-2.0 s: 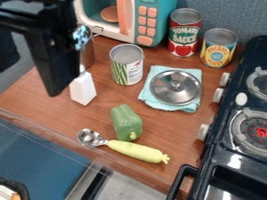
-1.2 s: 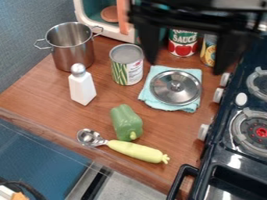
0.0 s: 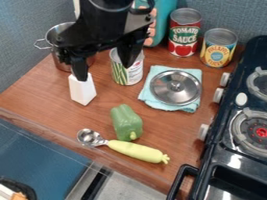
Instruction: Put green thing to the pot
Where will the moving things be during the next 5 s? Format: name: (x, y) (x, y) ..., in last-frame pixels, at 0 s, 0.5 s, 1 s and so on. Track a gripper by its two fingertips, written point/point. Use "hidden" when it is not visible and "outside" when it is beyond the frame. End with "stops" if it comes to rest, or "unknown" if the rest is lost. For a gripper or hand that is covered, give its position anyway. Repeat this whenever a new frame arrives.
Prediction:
green toy bell pepper: (126, 123) (126, 123) (126, 123) (126, 123) (126, 123) (125, 123) (128, 123) (132, 124) (134, 122) (137, 108) (131, 61)
black robot gripper: (83, 81)/(127, 68) (104, 89)/(141, 78) (107, 95)/(141, 86) (103, 103)/(136, 96) (103, 113)/(133, 108) (103, 115)/(133, 109) (110, 116)/(140, 109) (115, 122)/(144, 112) (116, 125)/(145, 114) (119, 112)/(146, 101) (111, 67)/(140, 56)

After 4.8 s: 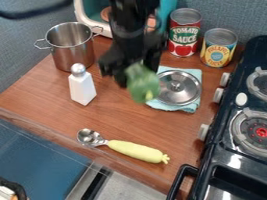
green toy bell pepper: (142, 82) (114, 29) (87, 12) (69, 7) (66, 13) (63, 17) (56, 25) (63, 29) (67, 34) (68, 40) (68, 47)
black robot gripper: (123, 87)/(151, 77) (94, 36)/(124, 24) (68, 19)/(96, 8) (52, 13)/(80, 2) (50, 18)/(75, 9) (49, 23)/(72, 12) (43, 30)/(65, 20) (50, 34)/(71, 23) (55, 35)/(77, 24) (60, 31)/(82, 21) (64, 28)/(88, 18)

